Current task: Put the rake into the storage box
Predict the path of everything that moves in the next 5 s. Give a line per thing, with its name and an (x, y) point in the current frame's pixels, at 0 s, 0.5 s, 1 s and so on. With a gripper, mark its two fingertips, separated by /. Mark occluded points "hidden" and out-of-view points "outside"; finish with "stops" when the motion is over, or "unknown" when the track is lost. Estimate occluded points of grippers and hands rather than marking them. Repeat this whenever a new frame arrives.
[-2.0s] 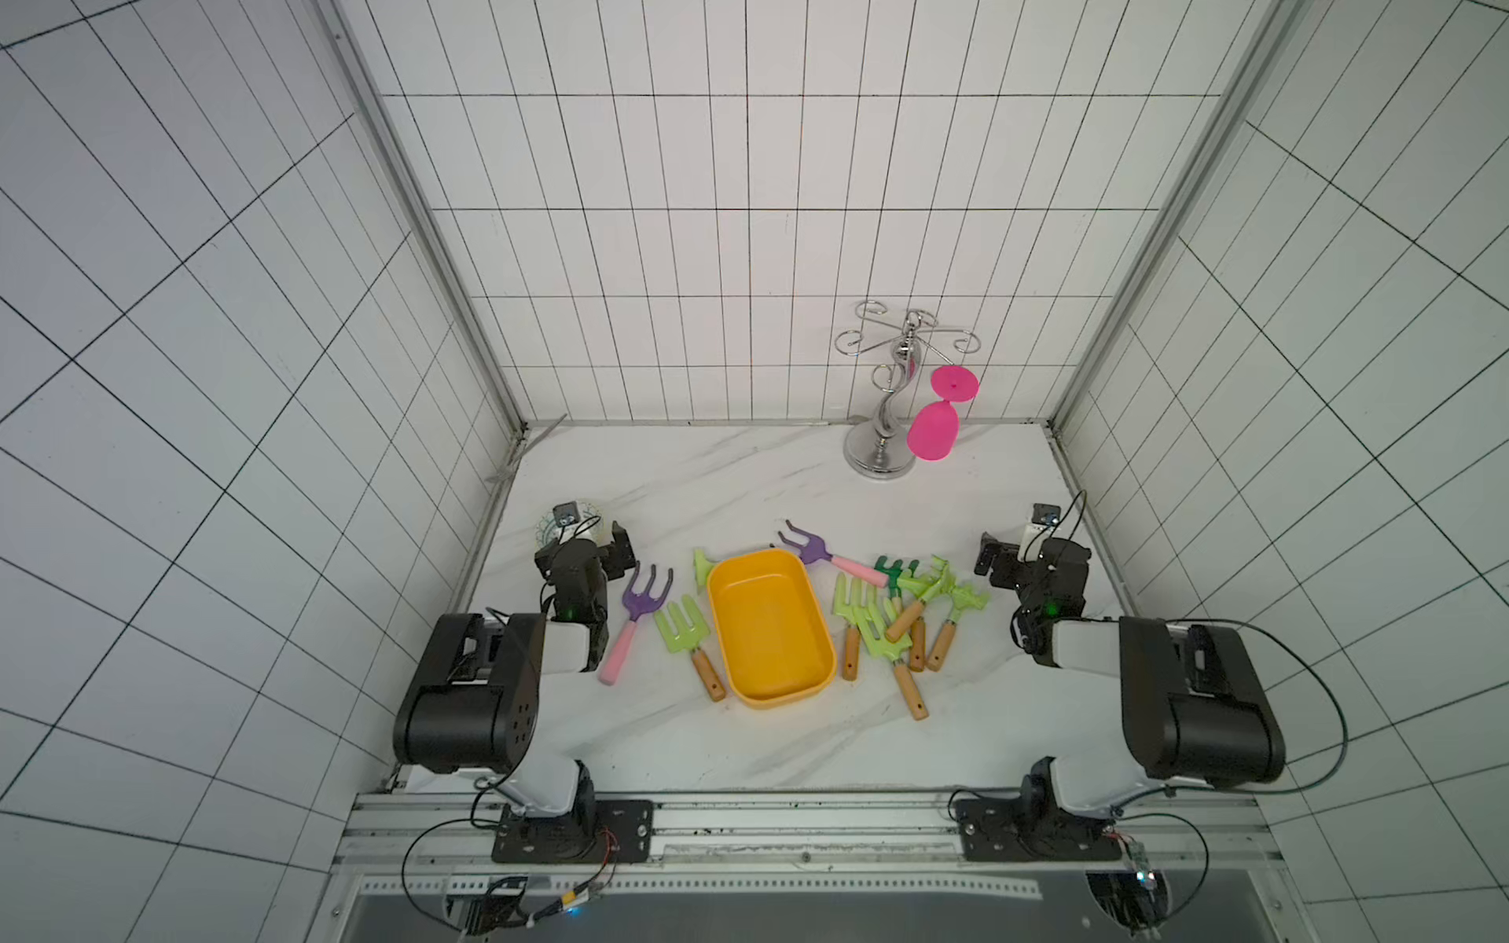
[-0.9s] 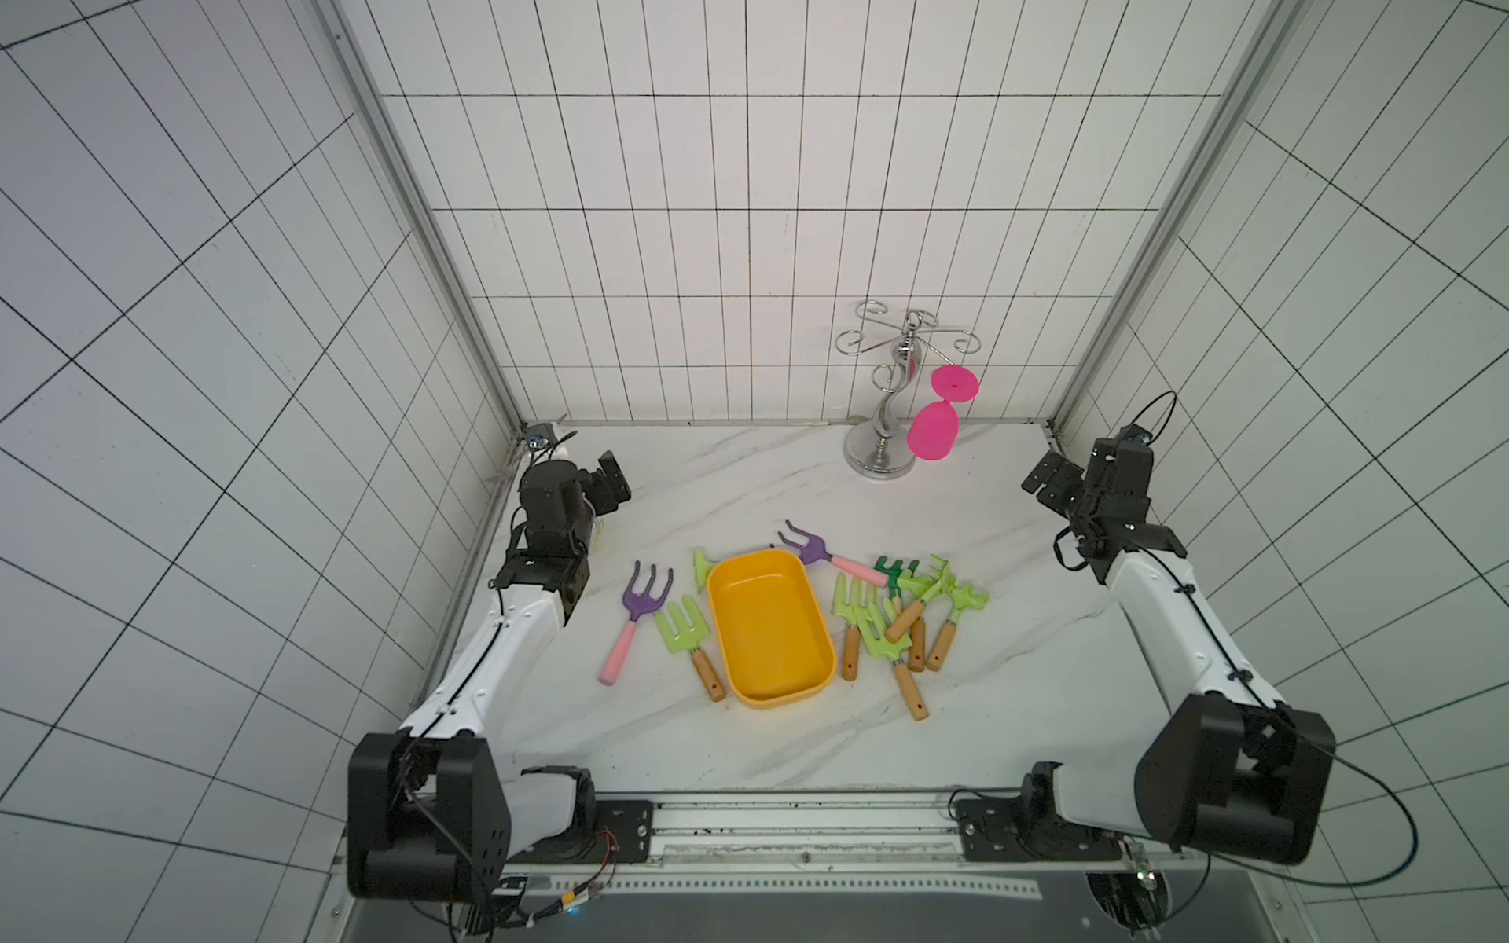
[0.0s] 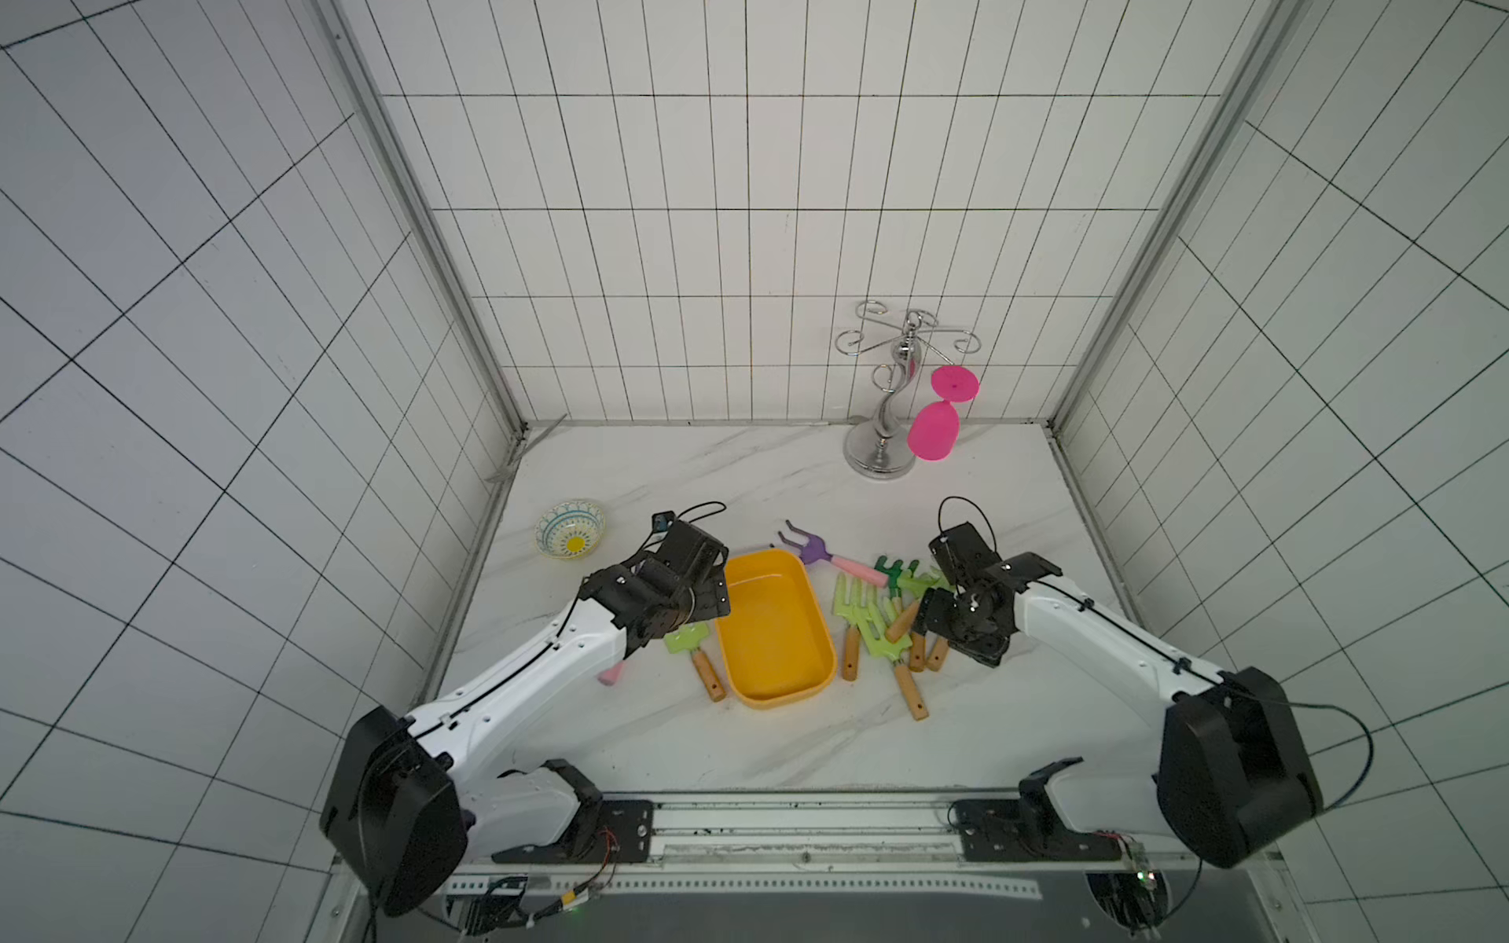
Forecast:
light green rake with wooden handle: (920, 599) (920, 599) (917, 601) (922, 582) (875, 554) (853, 543) (847, 542) (844, 542) (816, 549) (779, 578) (761, 598)
purple fork with pink handle: (832, 556) (832, 556) (818, 554) (802, 547) stops
robot's left gripper: (665, 600)/(718, 589) (663, 600)/(717, 591) (657, 601)/(711, 594) (684, 600)/(736, 598) (804, 603)/(838, 610) (833, 602)/(862, 610) (829, 589)/(855, 595) (840, 591)/(851, 595) (819, 596)/(831, 599) (782, 611)/(795, 609) (769, 646)/(781, 642)
robot's right gripper: (922, 628)/(969, 651) (903, 603)/(946, 624) (904, 608)/(916, 613) (913, 582)/(926, 587) (860, 560)/(872, 560) (834, 546)/(844, 546) (830, 548)/(840, 548) (824, 554)/(833, 553) (816, 565)/(855, 561) (913, 580)/(968, 592) (943, 604)/(1001, 622)

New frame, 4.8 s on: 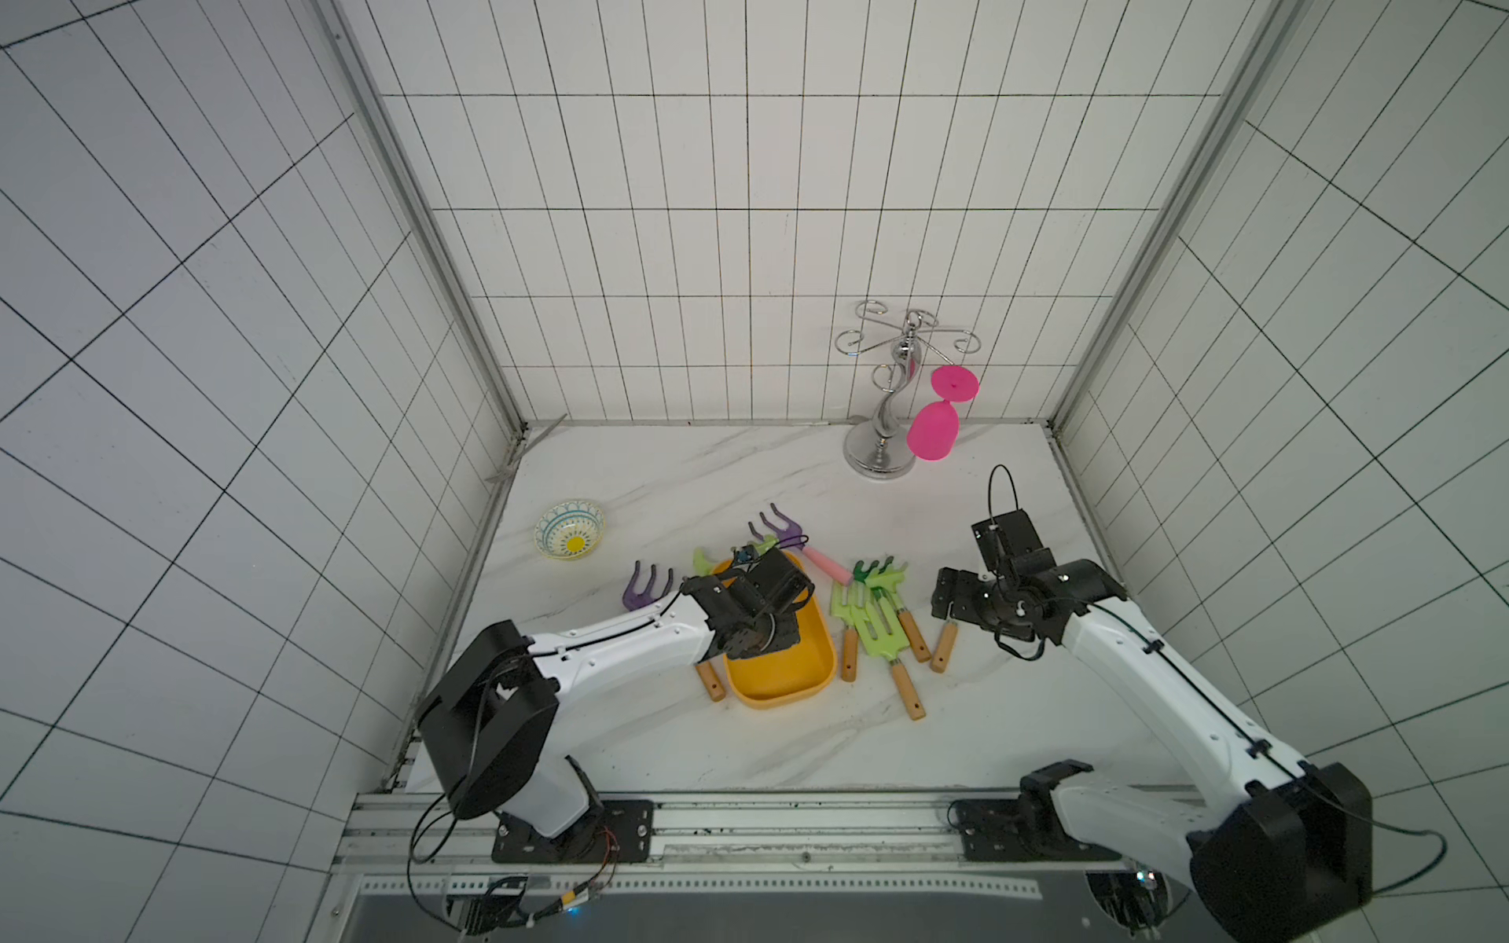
light green rake with wooden handle: (952, 625) (952, 625) (952, 625) (958, 627) (962, 623) (954, 588) (926, 572) (904, 565) (856, 566) (802, 574) (779, 591)
robot's left gripper: (771, 634)/(784, 631) (764, 663)/(777, 660) (756, 658)/(772, 653) (748, 634)/(783, 630) (739, 596)/(777, 597) (829, 608)/(864, 619) (889, 626)/(919, 638) (907, 630)/(927, 638) (885, 624)/(894, 626) (812, 630)/(819, 628) (813, 640)/(819, 633)
robot's right gripper: (936, 599)/(993, 615) (947, 622)/(1003, 640) (940, 623)/(984, 641) (943, 628)/(974, 641) (951, 628)/(963, 634) (954, 584)/(968, 588) (916, 573)/(929, 575) (892, 564)/(905, 566) (869, 560)/(897, 562) (881, 569)/(943, 557) (879, 601)/(941, 589)

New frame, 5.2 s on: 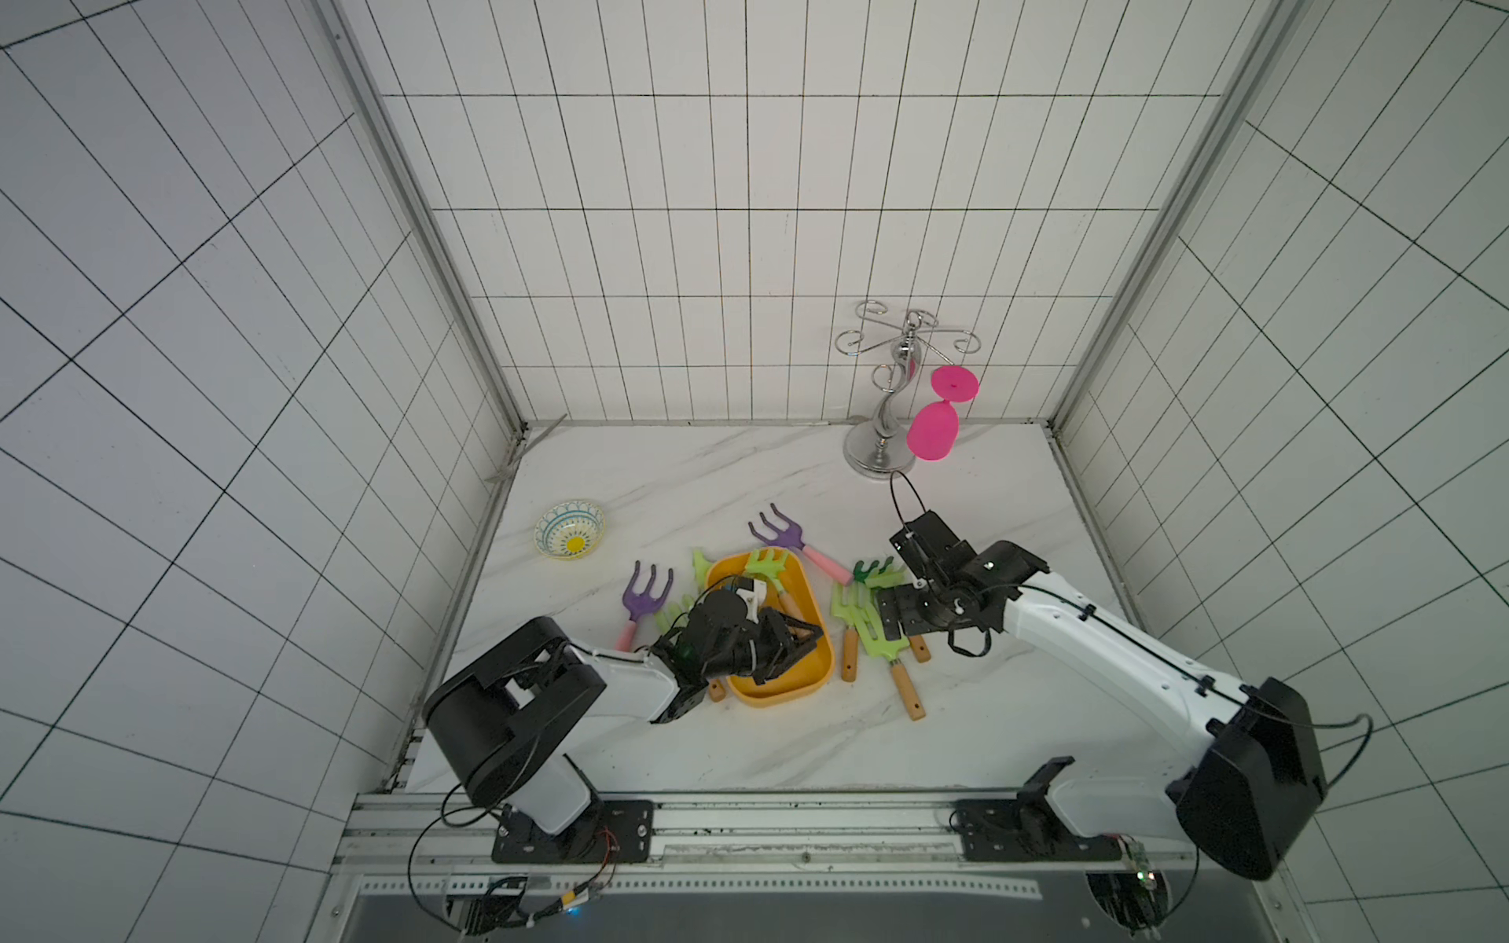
light green rake with wooden handle: (903, 615) (903, 615) (904, 615) (908, 613) (915, 613) (927, 608) (916, 570) (889, 559) (863, 562) (788, 572) (782, 599)
robot's left gripper: (815, 640)/(820, 632) (818, 651)/(827, 633) (803, 632)/(829, 610) (737, 627)/(774, 613) (691, 636)/(732, 628) (722, 630)/(762, 626) (845, 614)/(879, 618) (880, 613)/(911, 620) (884, 610)/(895, 612) (808, 613)/(815, 609) (825, 640)/(829, 631)
robot's right gripper: (888, 617)/(949, 608) (891, 630)/(949, 626) (904, 625)/(952, 624) (909, 629)/(949, 628) (905, 612)/(929, 612) (923, 607)/(937, 608) (910, 565)/(923, 568) (877, 553)/(889, 555) (863, 559)/(890, 561) (894, 572)/(957, 568) (893, 606)/(953, 601)

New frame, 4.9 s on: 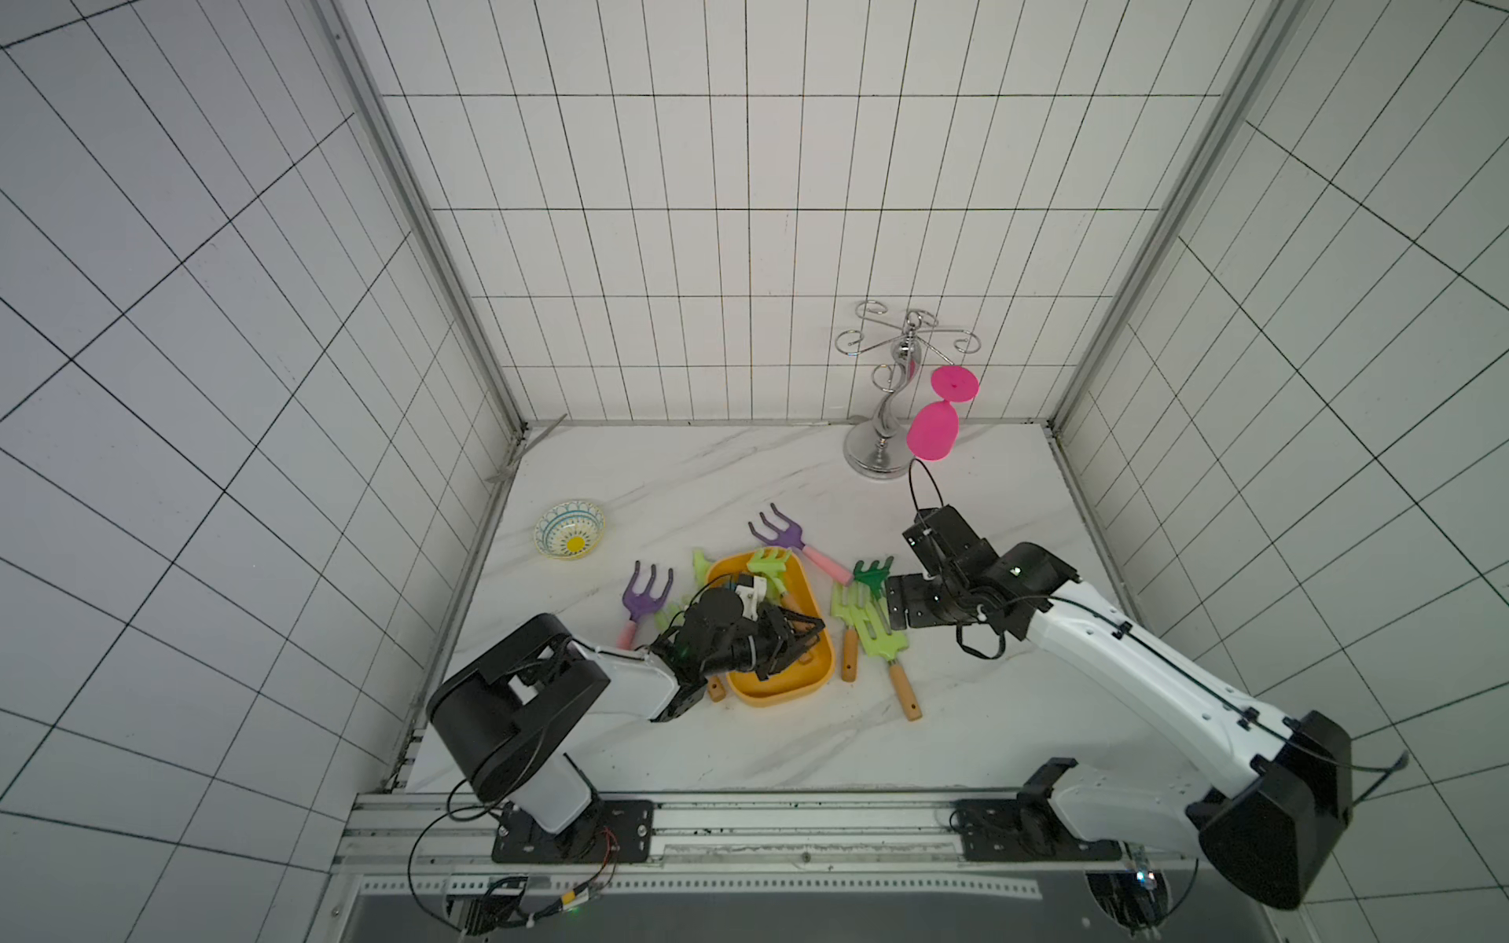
light green rake with wooden handle: (780, 596) (790, 611) (792, 615) (792, 615) (792, 615) (803, 613) (818, 611) stops
yellow storage box: (769, 625) (769, 625) (769, 625) (769, 625) (769, 625) (784, 619) (798, 612) stops
robot's left gripper: (819, 634)/(823, 625) (823, 641)/(828, 628) (814, 639)/(833, 612) (781, 660)/(811, 641) (716, 615)/(753, 604) (722, 635)/(757, 633) (752, 608)/(788, 613) (696, 557)/(737, 543) (735, 545)/(759, 512) (726, 552)/(742, 515) (722, 571)/(736, 536)
robot's right gripper: (892, 603)/(952, 598) (891, 627)/(949, 622) (886, 643)/(940, 639) (884, 645)/(934, 640) (873, 629)/(918, 625) (872, 623)/(915, 620) (880, 623)/(925, 618) (884, 612)/(930, 605) (892, 605)/(940, 599) stops

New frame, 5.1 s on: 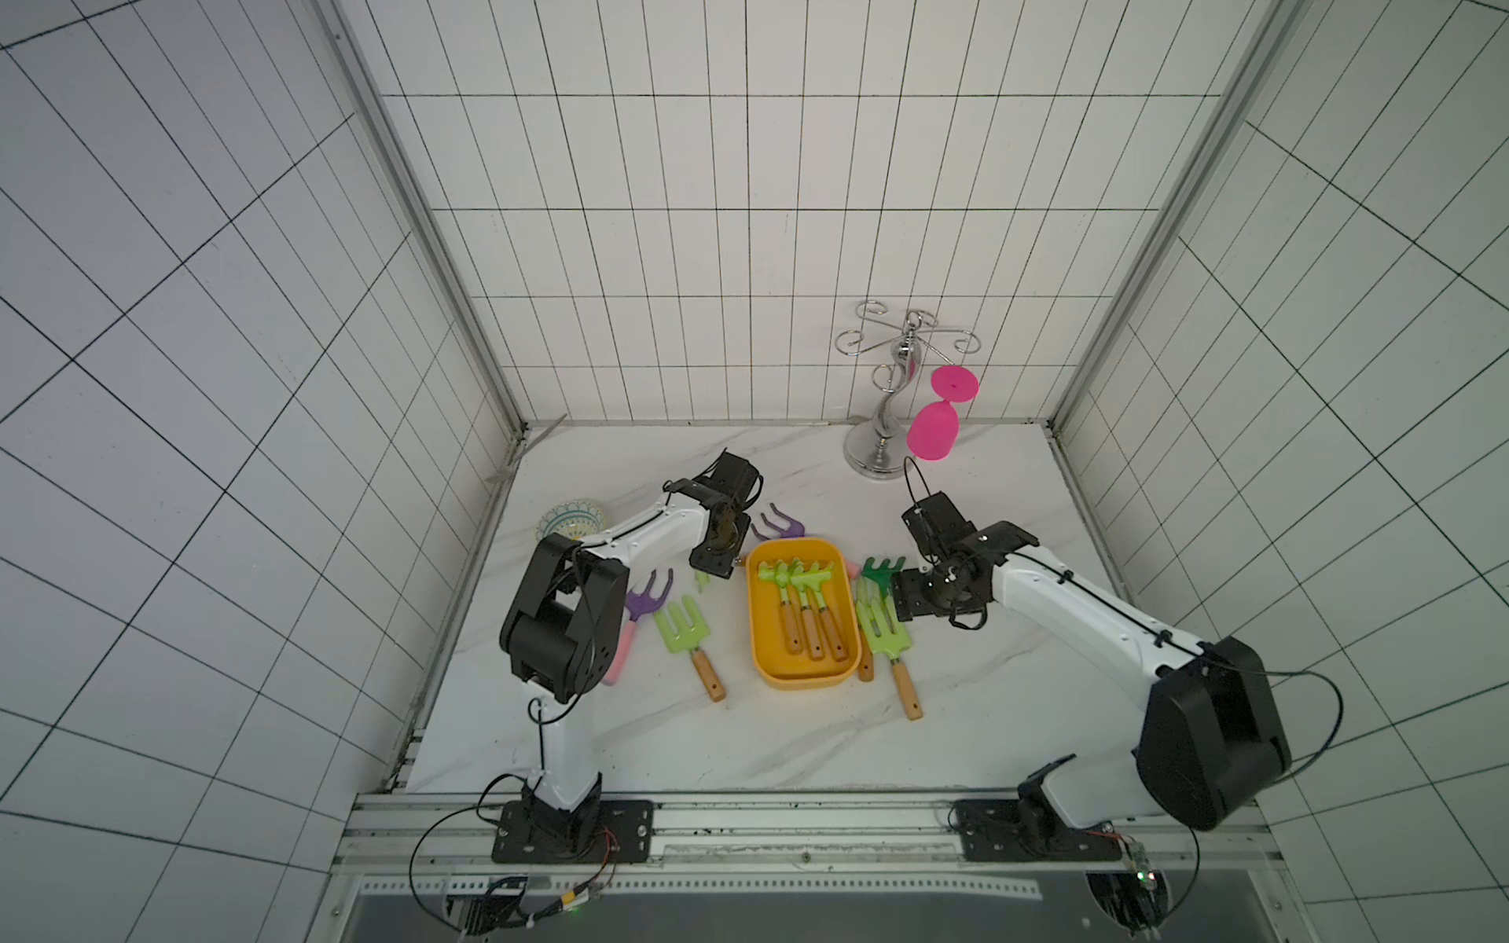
light green rake with wooden handle: (729, 561) (736, 559) (740, 545) (747, 500) (762, 450) (800, 512) (823, 533) (836, 539) (860, 560) (859, 588) (829, 619)
robot's left gripper: (722, 569)/(734, 537) (726, 566)/(730, 555) (728, 551)/(731, 545) (733, 495)/(736, 489) (756, 441)/(760, 436) (801, 514)/(806, 511) (830, 523)/(833, 522) (836, 530)/(851, 528) (816, 559)/(862, 564) (683, 534)/(739, 522) (619, 570)/(672, 547)
robot's right gripper: (900, 606)/(948, 600) (897, 607)/(944, 602) (897, 606)/(943, 602) (895, 604)/(942, 601) (872, 575)/(913, 573) (832, 582)/(842, 580) (822, 581)/(821, 576) (822, 591)/(823, 590) (862, 600)/(869, 599) (862, 650)/(875, 648) (836, 657)/(850, 652)

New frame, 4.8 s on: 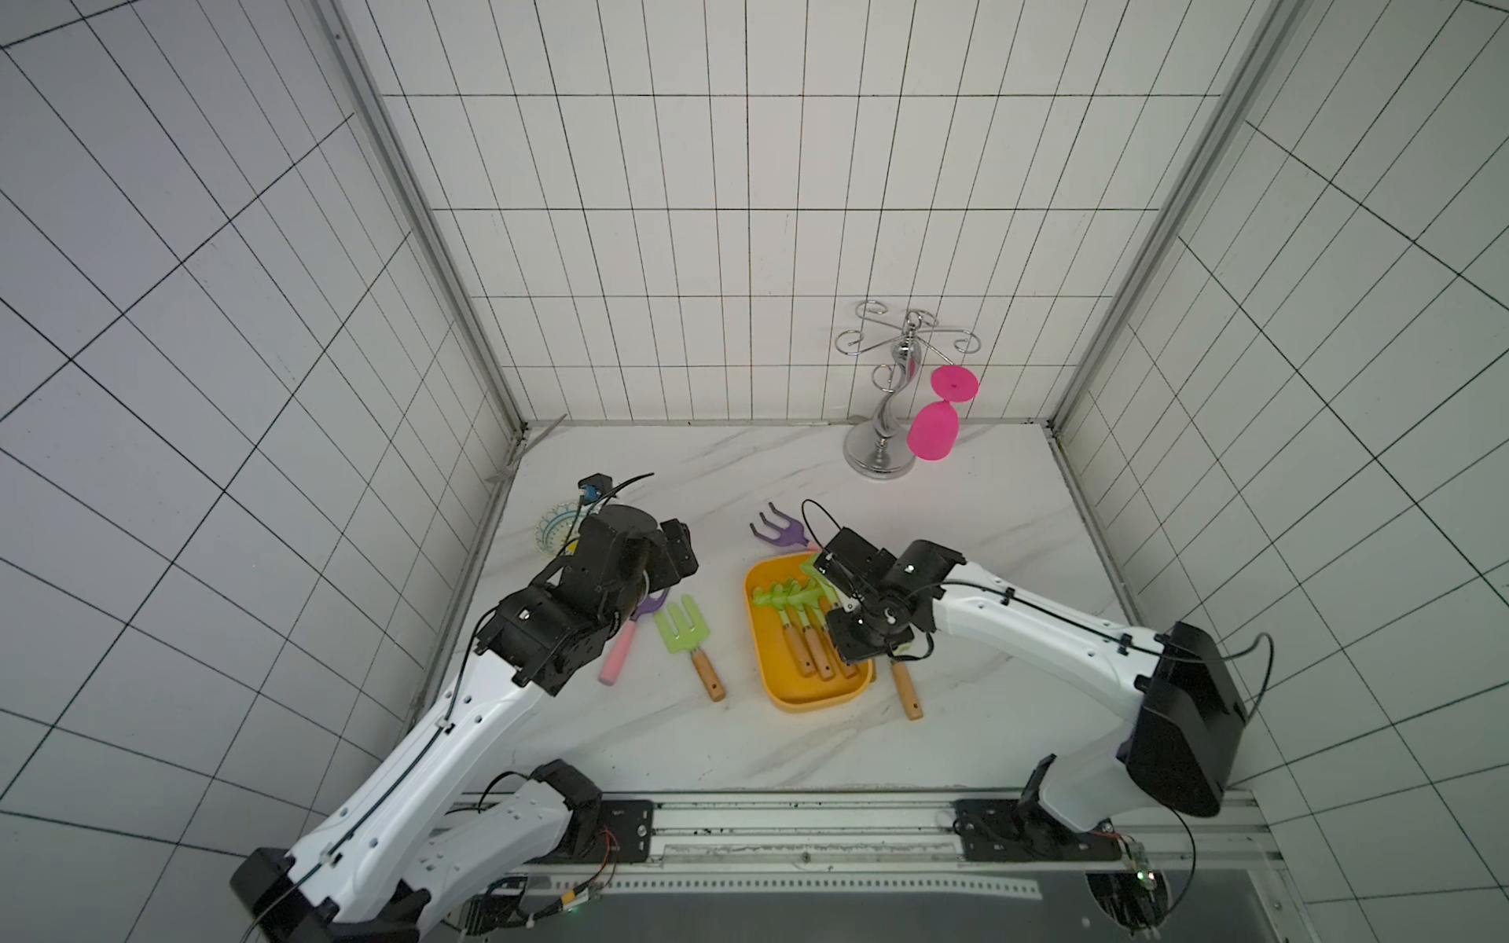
light green rake with wooden handle: (842, 608) (815, 630) (814, 637) (816, 638) (821, 639) (825, 639) (810, 642) stops
robot's left gripper: (631, 551)/(686, 530) (626, 580)/(679, 559) (626, 588)/(680, 569) (633, 594)/(686, 578) (693, 611)/(743, 606) (717, 632)/(766, 633) (696, 624)/(745, 622) (691, 624)/(740, 622) (701, 618)/(750, 618) stops
robot's right gripper: (843, 649)/(857, 645) (837, 669)/(851, 663) (831, 666)/(848, 659) (829, 655)/(866, 635) (883, 601)/(926, 596) (856, 619)/(891, 617) (808, 632)/(839, 634) (853, 611)/(886, 614) (902, 670)/(932, 671) (894, 676)/(919, 676) (903, 675)/(918, 674)

